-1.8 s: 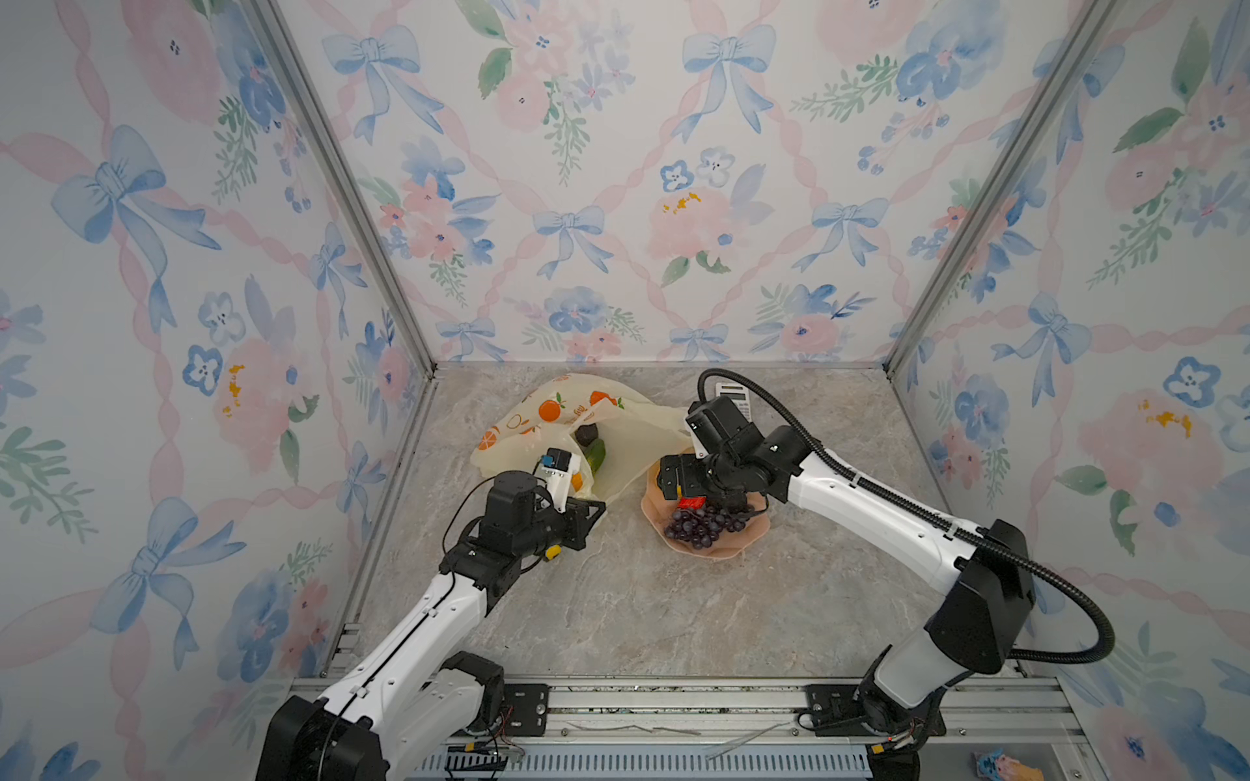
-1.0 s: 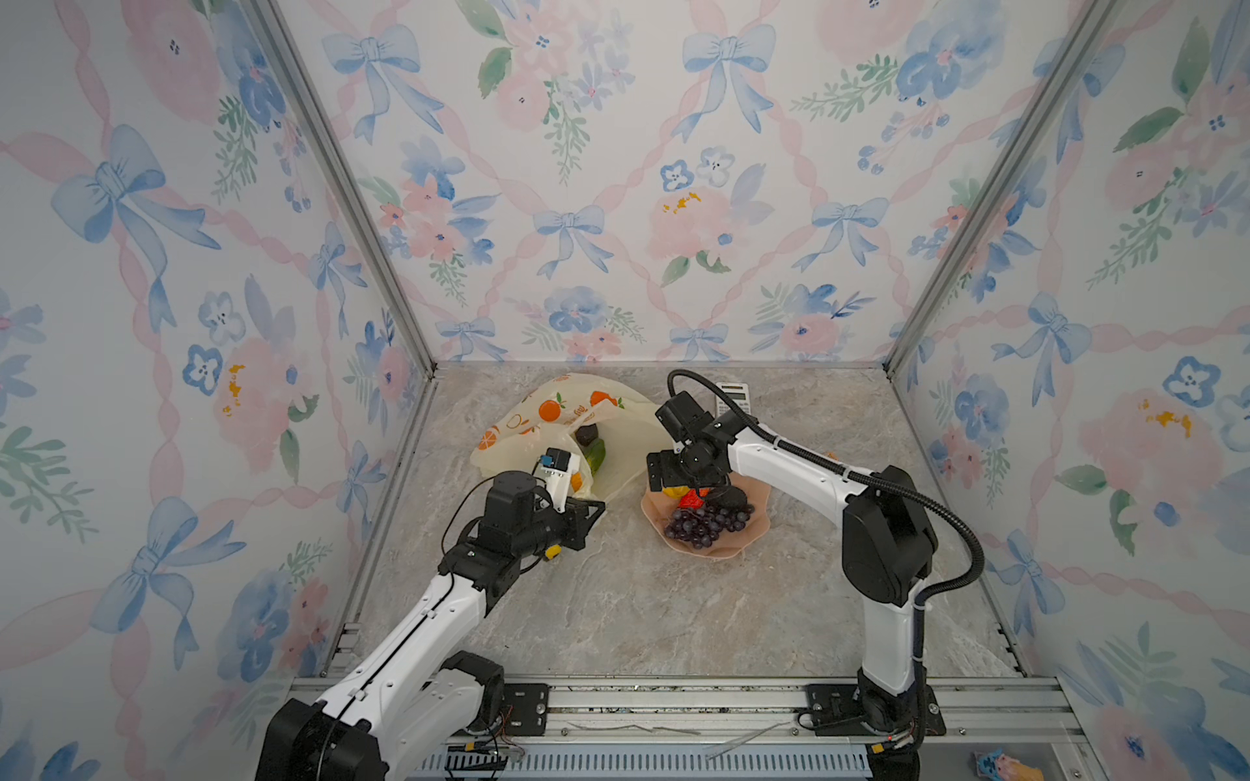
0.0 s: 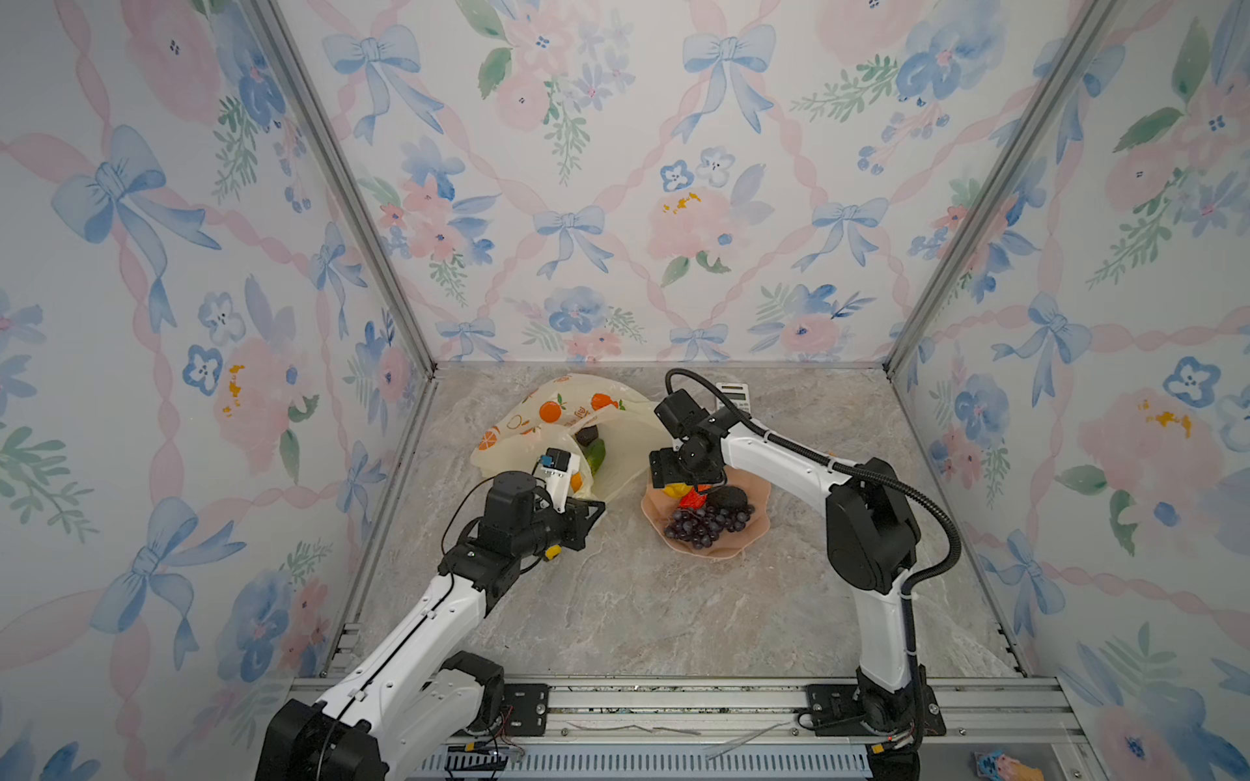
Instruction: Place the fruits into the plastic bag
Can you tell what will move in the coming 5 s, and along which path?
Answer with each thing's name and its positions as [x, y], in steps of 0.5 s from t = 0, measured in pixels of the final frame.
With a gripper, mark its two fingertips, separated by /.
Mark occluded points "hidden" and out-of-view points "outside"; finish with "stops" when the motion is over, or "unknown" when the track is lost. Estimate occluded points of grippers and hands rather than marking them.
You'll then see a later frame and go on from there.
yellow lemon: [676, 478] [680, 480] [692, 483] [710, 484] [711, 467] [684, 443] [641, 449] [621, 463] [603, 457] [597, 449] [590, 441]
robot's right gripper: [657, 479]/[696, 476] [662, 479]/[692, 477] [671, 476]/[700, 474] [700, 481]/[729, 484] [706, 461]/[726, 478] [677, 435]/[692, 453] [632, 443]/[652, 455] [609, 457]/[632, 466] [589, 452]/[613, 460] [576, 435]/[598, 444] [574, 422]/[600, 437]

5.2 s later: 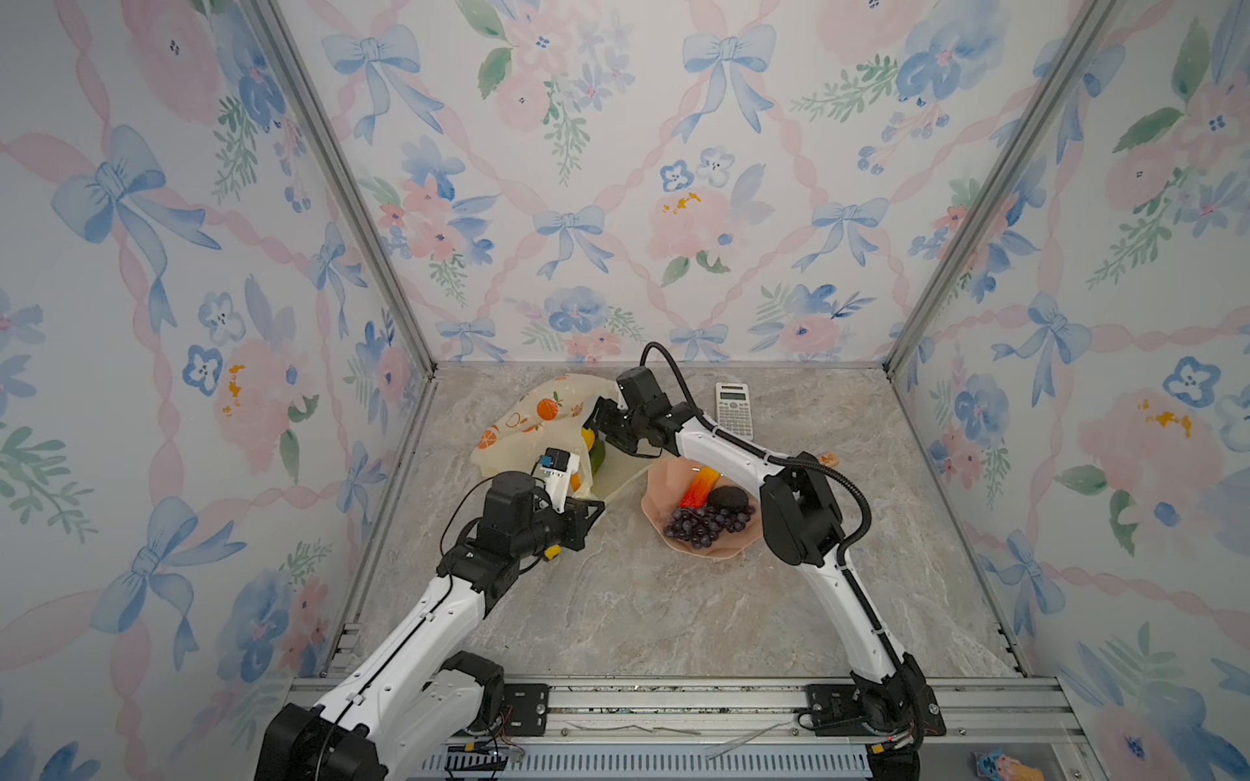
robot's right gripper: [574, 416]/[606, 436] [575, 414]/[606, 433] [584, 415]/[617, 433] [603, 443]/[640, 457] [654, 470]/[697, 450] [695, 563]/[703, 508] [705, 556]/[700, 504] [697, 552]/[691, 505] [693, 541]/[689, 502] [688, 536]/[687, 509] [687, 530]/[688, 510]

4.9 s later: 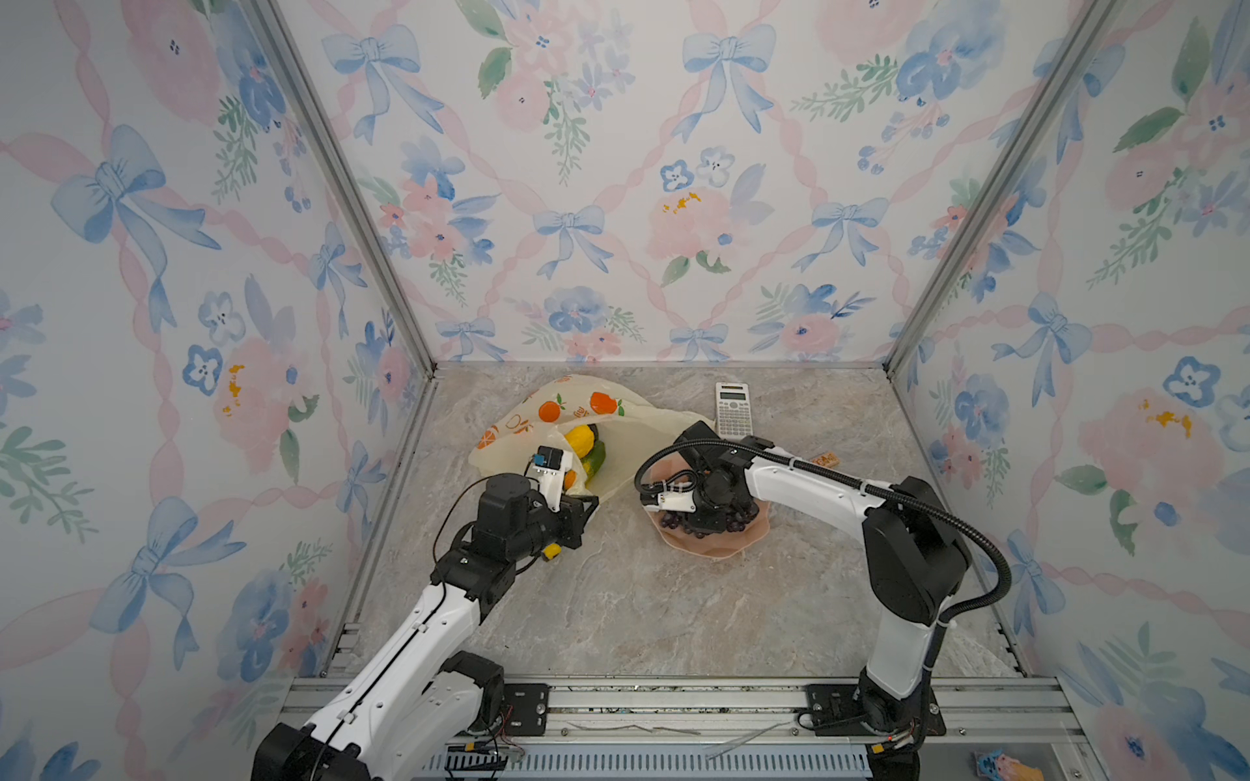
bunch of purple grapes: [705, 519] [705, 519] [705, 515] [705, 507] [704, 490] [703, 461] [705, 434] [666, 419] [635, 421] [612, 433] [607, 450]
dark avocado: hidden hidden hidden [732, 500] [732, 500] [709, 512] stops
robot's left gripper: [597, 501]/[597, 501] [597, 501]/[597, 501] [598, 501]/[598, 501] [598, 501]/[598, 501] [598, 501]/[598, 501] [602, 504]/[602, 504] [615, 486]/[615, 486] [619, 486]/[619, 486] [612, 474]/[612, 474] stops
robot's right gripper: [687, 527]/[688, 514] [687, 533]/[688, 501] [684, 529]/[686, 505] [684, 515]/[687, 503] [690, 490]/[695, 482] [695, 455]/[700, 447] [702, 429]/[709, 418] [658, 415]/[666, 403] [617, 413]/[624, 403] [601, 425]/[607, 418] [594, 458]/[599, 450]

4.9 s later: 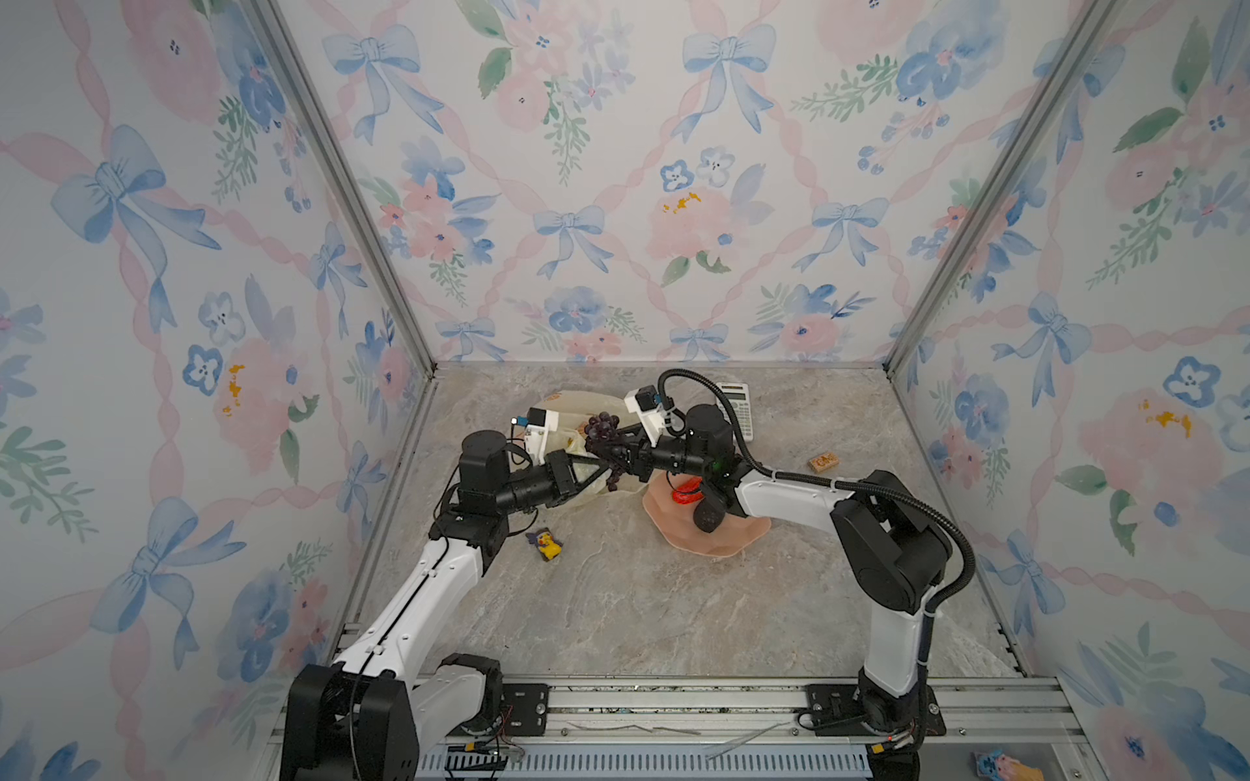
robot's left gripper: [607, 466]/[607, 466] [605, 464]/[605, 464] [611, 466]/[611, 466] [621, 475]/[621, 475] [606, 472]/[606, 472] [601, 473]/[601, 473] [591, 478]/[591, 478] [589, 484]/[589, 484] [587, 491]/[587, 491] stops
robot's right gripper: [595, 446]/[601, 439] [585, 481]/[590, 471] [581, 465]/[590, 458] [603, 429]/[615, 425] [587, 439]/[610, 430] [590, 432]/[614, 422] [601, 427]/[628, 413] [669, 416]/[712, 400] [728, 484]/[777, 488] [698, 518]/[747, 514] [689, 521]/[736, 518]

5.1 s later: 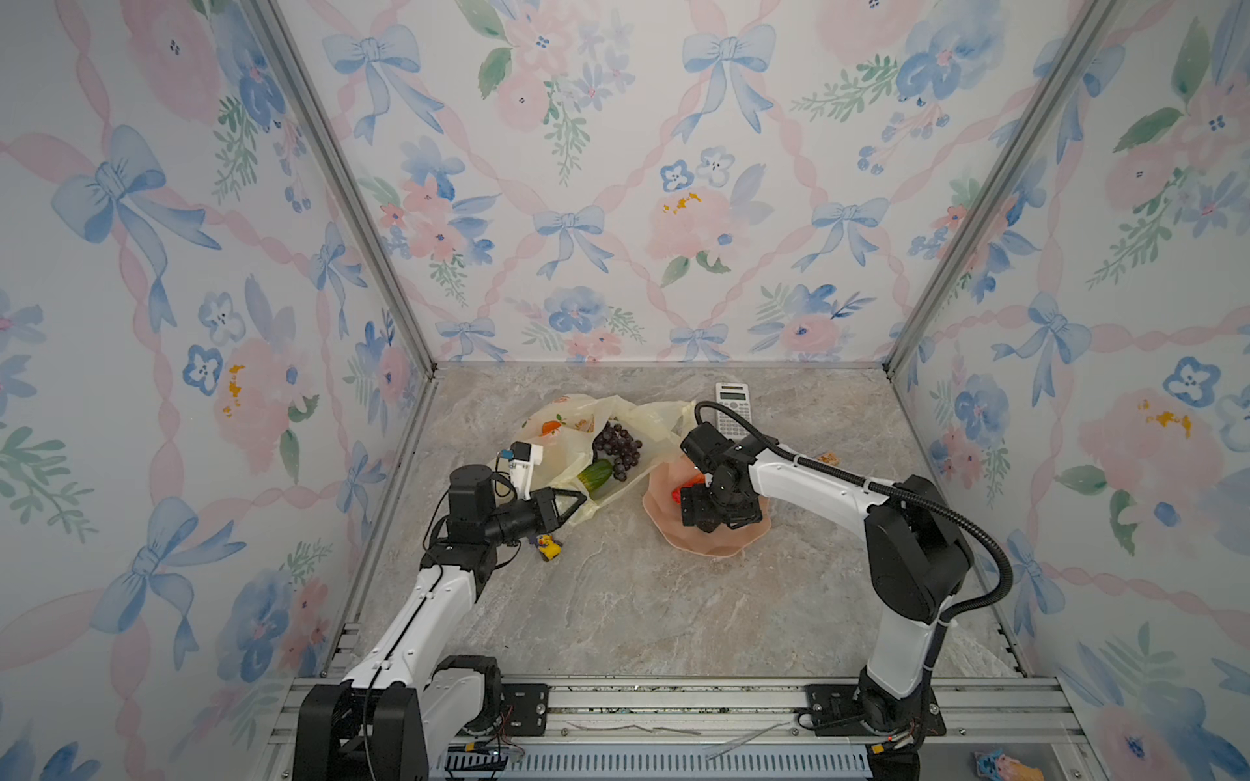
dark avocado: [709, 512] [709, 512] [709, 512] [709, 512] [718, 513] [726, 494] [694, 470] [639, 438] [619, 453] [611, 465] [610, 471]
robot's right gripper: [688, 521]/[735, 518] [686, 523]/[728, 521] [692, 519]/[729, 519] [696, 514]/[726, 514] [705, 517]/[733, 517] [715, 492]/[746, 495] [680, 467]/[706, 472] [616, 438]/[640, 445] [599, 456]/[622, 464] [592, 468]/[615, 476] [589, 474]/[611, 481]

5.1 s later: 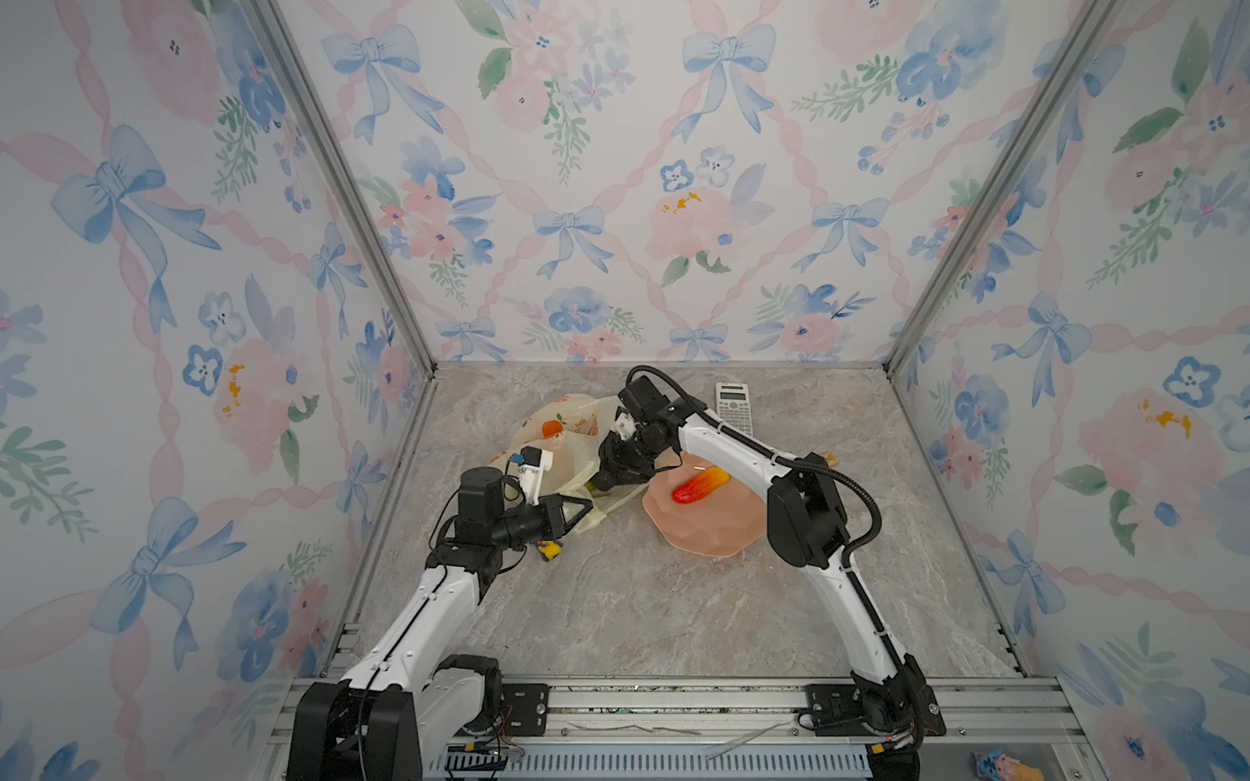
robot's right gripper: [588, 476]/[611, 483] [590, 481]/[613, 487] [587, 482]/[616, 489] [585, 482]/[620, 490] [590, 483]/[626, 489] [610, 442]/[654, 449] [684, 443]/[723, 476] [712, 457]/[743, 497] [706, 469]/[732, 507] [700, 469]/[722, 502] [698, 472]/[717, 501]

